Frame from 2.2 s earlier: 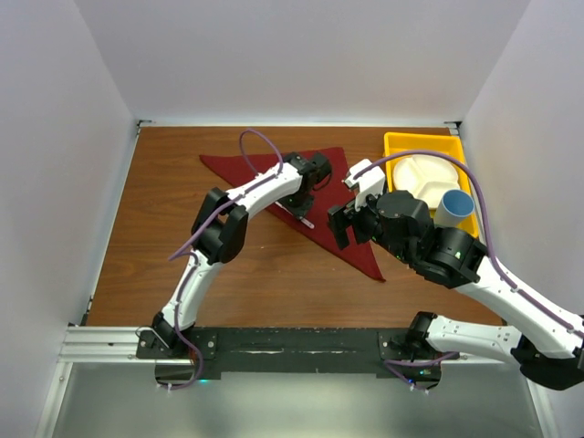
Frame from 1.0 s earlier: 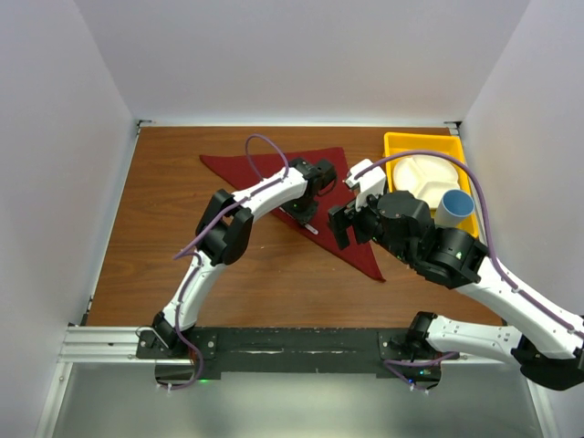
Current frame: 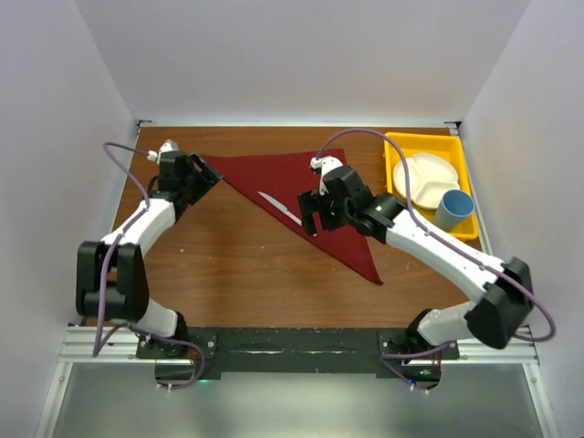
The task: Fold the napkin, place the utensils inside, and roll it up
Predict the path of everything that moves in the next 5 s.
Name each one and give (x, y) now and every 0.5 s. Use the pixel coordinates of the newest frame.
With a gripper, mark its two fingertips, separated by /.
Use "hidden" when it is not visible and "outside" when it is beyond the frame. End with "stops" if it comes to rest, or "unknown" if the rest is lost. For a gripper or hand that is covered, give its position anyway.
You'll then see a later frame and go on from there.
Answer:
dark red cloth napkin: (310, 195) (310, 195) (310, 195) (311, 196) (317, 200) (324, 203) stops
robot's left gripper: (206, 189)/(221, 175) (202, 174)/(213, 165) (205, 164)/(213, 157) (214, 158)/(214, 158) (263, 167)/(263, 167) (298, 190)/(298, 190) (300, 201)/(300, 201) (296, 212)/(296, 212) (294, 215)/(303, 215) (281, 185)/(287, 184) (278, 196)/(283, 194)
robot's right gripper: (304, 223)/(332, 213) (308, 212)/(332, 207) (309, 212)/(333, 206) (309, 210)/(333, 203) (312, 210)/(336, 204) (315, 211)/(339, 204) (317, 213)/(340, 206) (317, 213)/(340, 206) (316, 214)/(340, 208) (298, 219)/(314, 217) (299, 228)/(309, 227)

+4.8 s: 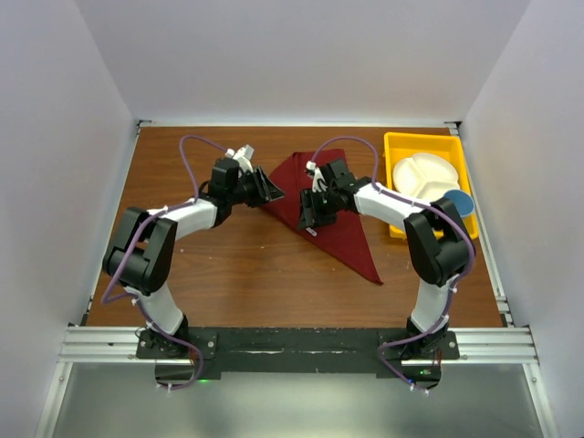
robot's left gripper: (277, 196)/(283, 194) (278, 195)/(283, 193) (280, 193)/(286, 191) (279, 198)/(282, 197) (277, 208)/(280, 207) (276, 212)/(278, 211) (273, 204)/(277, 203) (276, 224)/(278, 224) (285, 234)/(286, 233) stops
robot's right gripper: (298, 228)/(310, 226) (301, 232)/(305, 231) (306, 229)/(306, 229) (287, 197)/(303, 194) (273, 178)/(279, 178) (285, 169)/(290, 169) (288, 167)/(298, 166) (304, 189)/(308, 189) (308, 209)/(312, 209) (309, 218)/(312, 218) (307, 221)/(310, 221)

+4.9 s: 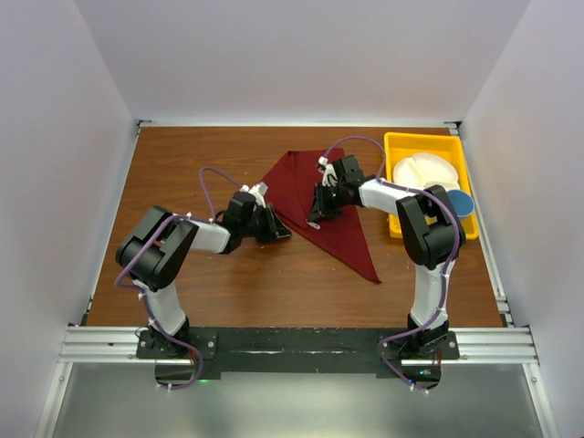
dark red cloth napkin: (319, 203) (319, 203) (319, 203) (319, 203) (319, 203) (317, 198) (312, 194) (307, 191) stops
robot's left gripper: (289, 233)/(290, 233) (290, 233)/(291, 232) (273, 212)/(283, 212) (267, 212)/(277, 212) (268, 214)/(278, 215) (268, 216)/(278, 217) (268, 215)/(278, 215) (260, 210)/(271, 210) (258, 210)/(269, 209) (258, 210)/(269, 210) (247, 213)/(265, 208)
robot's right gripper: (308, 220)/(311, 220) (306, 223)/(308, 223) (335, 213)/(361, 216) (369, 265)/(388, 279) (369, 275)/(383, 288) (370, 263)/(370, 263) (298, 208)/(298, 208) (275, 200)/(275, 200) (269, 195)/(269, 195) (264, 195)/(265, 195) (250, 185)/(264, 182)

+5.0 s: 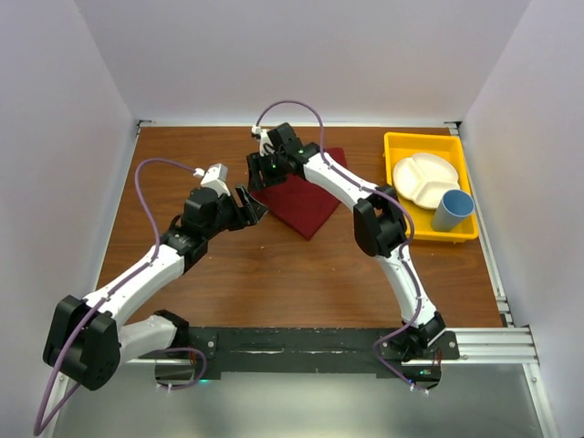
robot's left gripper: (248, 212)/(265, 208) (255, 207)/(272, 202) (255, 196)/(271, 192) (271, 188)/(271, 188) (264, 187)/(264, 187) (255, 196)/(266, 193) (265, 178)/(272, 176) (265, 193)/(270, 192) (260, 194)/(266, 193) (256, 193)/(266, 191) (216, 182)/(233, 173)
robot's right gripper: (250, 189)/(263, 185) (323, 160)/(338, 164) (326, 171)/(341, 174) (326, 174)/(341, 177) (324, 180)/(335, 182) (322, 178)/(332, 179) (324, 183)/(334, 185) (328, 187)/(338, 188) (327, 182)/(336, 184) (326, 199)/(337, 200) (280, 216)/(299, 197)

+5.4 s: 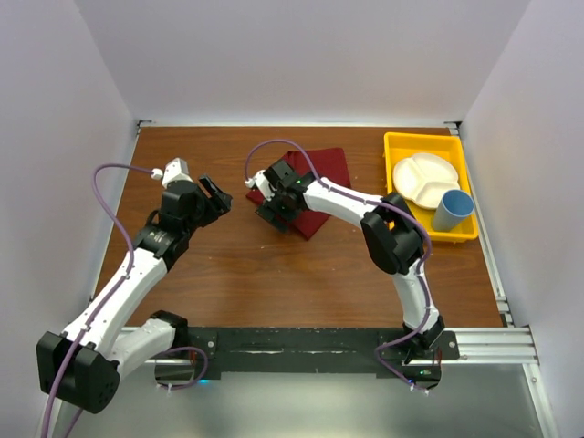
dark red cloth napkin: (304, 189) (304, 189) (301, 192) (298, 193) (295, 194) (293, 195) (292, 196) (293, 199) (293, 203) stops
robot's left gripper: (211, 207)/(229, 197) (214, 212)/(231, 202) (215, 215)/(233, 204) (231, 233)/(244, 218) (250, 226)/(259, 208) (260, 216)/(266, 204) (261, 213)/(263, 209) (262, 215)/(262, 215) (261, 221)/(261, 221) (260, 224)/(260, 224) (240, 221)/(250, 214)
robot's right gripper: (280, 227)/(295, 207) (278, 229)/(290, 211) (279, 225)/(286, 215) (280, 221)/(282, 218) (273, 224)/(276, 221) (273, 224)/(275, 221) (273, 224)/(275, 222) (272, 241)/(285, 225) (268, 247)/(280, 228) (270, 233)/(273, 229) (266, 229)/(266, 229)

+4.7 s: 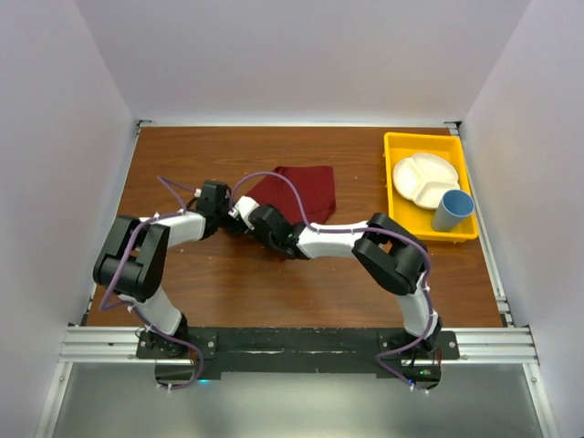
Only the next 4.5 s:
dark red cloth napkin: (288, 204) (292, 204) (295, 205) (298, 206) (300, 209) (290, 221) (290, 225) (289, 227) (284, 228) (280, 228)
robot's left gripper: (253, 224)/(255, 222) (238, 208)/(246, 204) (262, 220)/(264, 220) (269, 222)/(269, 222) (259, 229)/(262, 228) (240, 239)/(258, 221) (250, 243)/(260, 228) (251, 245)/(251, 245) (250, 255)/(250, 255) (248, 258)/(248, 258)
robot's right gripper: (266, 232)/(266, 232) (268, 230)/(268, 230) (276, 232)/(276, 232) (277, 230)/(277, 230) (279, 227)/(280, 227) (266, 244)/(266, 244) (263, 248)/(263, 248) (261, 250)/(265, 248) (261, 268)/(274, 251) (264, 261)/(265, 260)

